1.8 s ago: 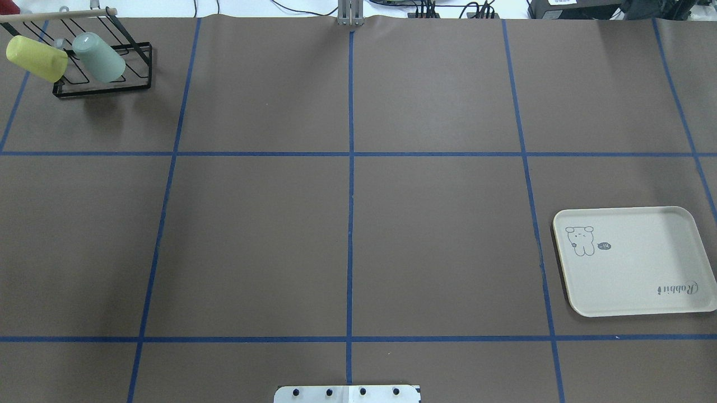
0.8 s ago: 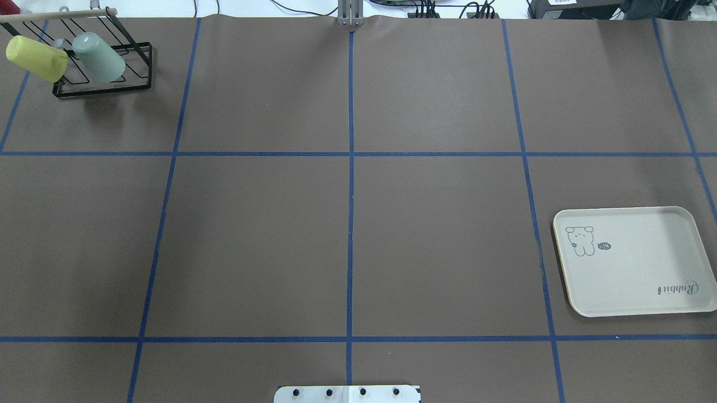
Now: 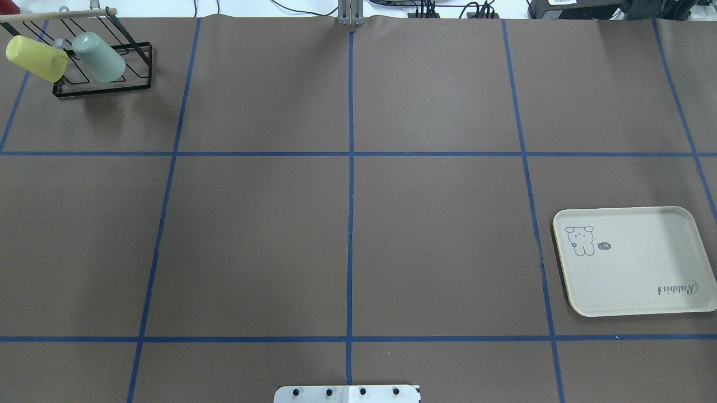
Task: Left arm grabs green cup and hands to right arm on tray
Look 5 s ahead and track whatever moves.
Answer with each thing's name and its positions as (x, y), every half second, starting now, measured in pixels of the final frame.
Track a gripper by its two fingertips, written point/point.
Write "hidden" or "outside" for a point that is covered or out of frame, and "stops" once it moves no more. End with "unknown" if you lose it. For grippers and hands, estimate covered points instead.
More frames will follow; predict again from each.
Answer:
robot's left gripper: outside outside outside/(23, 53) (4, 35)/(56, 33) (38, 34)/(86, 31) (55, 42)/(101, 41) (62, 50)/(107, 50) (69, 49)/(113, 48) stops

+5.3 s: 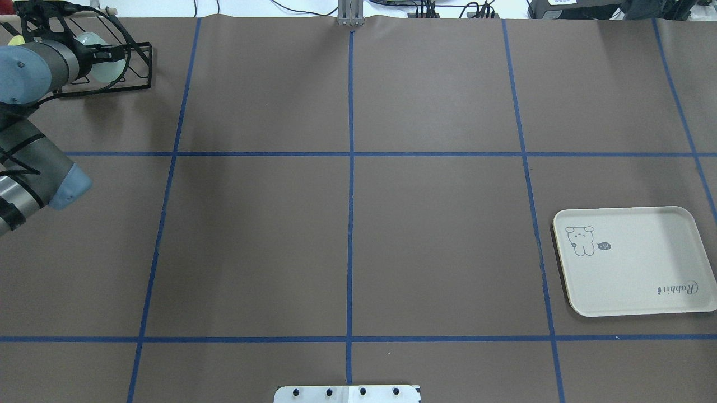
pale green cup: (99, 57) (98, 55) (85, 41) (71, 25) (51, 10) (42, 8) (69, 18) (108, 42) (155, 64) (203, 78) (251, 89)
robot's left gripper: (74, 50)/(115, 49) (75, 47)/(112, 46) (73, 33)/(105, 32) (55, 16)/(88, 15) outside outside (34, 5)/outside (79, 37)/(101, 16) (136, 70)/(153, 44) (190, 85)/(202, 54) (237, 89)/(242, 50)
robot's right gripper: outside outside outside outside outside outside outside (687, 95)/outside (600, 70)/(636, 78) (547, 63)/(573, 82) (506, 61)/(523, 88)

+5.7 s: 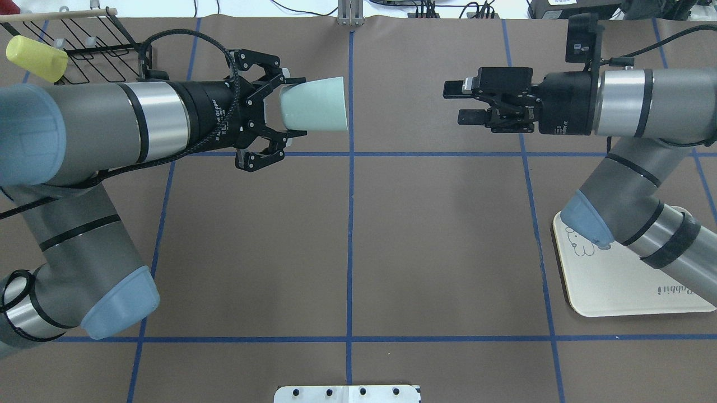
pale green cup: (315, 104) (331, 109) (346, 113) (349, 115) (358, 120) (366, 125) stops
robot's left gripper: (301, 128)/(300, 83) (330, 144)/(327, 98) (335, 140)/(330, 94) (337, 142)/(332, 97) (346, 148)/(340, 102) (354, 155)/(348, 109) stops
robot's right gripper: (446, 90)/(459, 114) (421, 100)/(434, 122) (406, 122)/(421, 137) (403, 125)/(418, 139) (403, 125)/(417, 139) (400, 126)/(415, 139) (388, 130)/(403, 143) (382, 128)/(397, 141) (380, 130)/(389, 138) (378, 131)/(386, 138) (375, 133)/(382, 139)

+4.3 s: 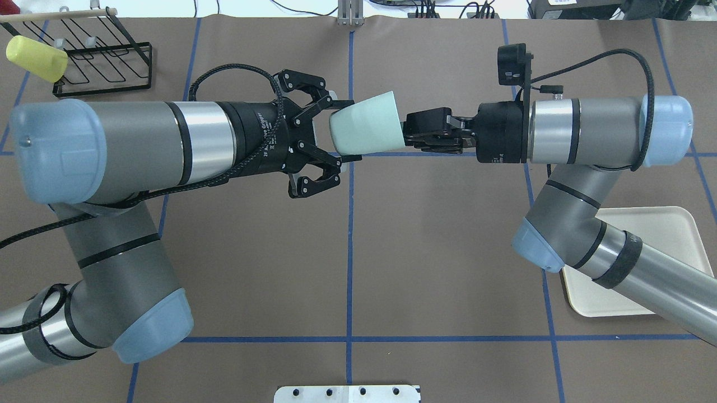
pale green cup: (367, 124) (368, 124) (370, 125) (370, 125) (364, 127) (355, 129) (363, 127) (384, 111) (436, 72) (512, 56) (583, 82)
robot's left gripper: (356, 155)/(350, 108) (356, 154)/(350, 108) (356, 154)/(349, 108) (356, 155)/(350, 108) (355, 155)/(349, 107) (351, 165)/(343, 99) (350, 164)/(342, 98) (348, 161)/(339, 95) (342, 158)/(340, 92) (323, 160)/(340, 102) (273, 161)/(309, 122)
robot's right gripper: (379, 131)/(387, 137) (375, 132)/(383, 139) (376, 135)/(381, 138) (376, 136)/(380, 138) (376, 135)/(380, 138) (379, 137)/(379, 137) (382, 137)/(383, 138) (403, 123)/(403, 123) (455, 79)/(455, 79) (536, 45)/(537, 46) (608, 84)/(609, 84)

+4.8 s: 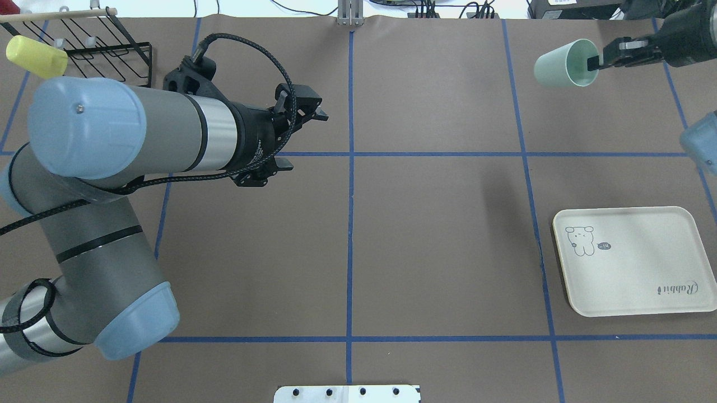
pale green cup: (567, 64) (617, 122) (656, 171) (666, 203) (656, 226) (651, 243) (651, 253) stops
robot's left gripper: (290, 161)/(321, 117) (256, 154)/(295, 118) (251, 152)/(289, 116) (249, 152)/(288, 117) (219, 150)/(266, 128) (185, 143)/(237, 131) (163, 140)/(216, 129) (134, 132)/(188, 125) (92, 124)/(149, 122) (1, 113)/(62, 121) outside
robot's right gripper: (589, 66)/(590, 66) (640, 132)/(641, 131) (684, 162)/(685, 162) (684, 196)/(686, 195) (670, 219)/(671, 218) (667, 234)/(668, 233) (663, 242)/(665, 241) (652, 240)/(675, 226) (671, 214)/(706, 196) (692, 183)/outside (716, 162)/outside

